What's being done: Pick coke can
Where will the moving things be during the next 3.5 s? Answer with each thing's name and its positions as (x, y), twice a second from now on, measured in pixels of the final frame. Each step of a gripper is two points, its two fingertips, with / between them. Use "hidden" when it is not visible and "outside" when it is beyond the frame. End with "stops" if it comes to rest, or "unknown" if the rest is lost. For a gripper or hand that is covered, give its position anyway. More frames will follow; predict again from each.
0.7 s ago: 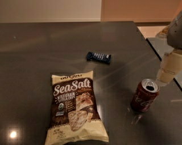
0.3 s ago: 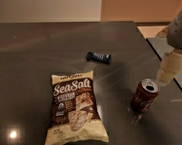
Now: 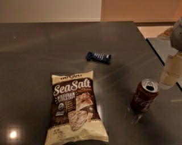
red Coca-Cola can: (145, 96) (145, 96) (145, 96) (145, 96) (145, 96) (145, 95) (144, 93) (144, 90)
robot gripper: (157, 38)/(163, 88) (153, 47)/(165, 99) (149, 55)/(166, 110) (146, 62)/(165, 117) (145, 66)/(162, 118) (142, 77)/(152, 107) (142, 78)/(148, 102) (142, 74)/(147, 98)

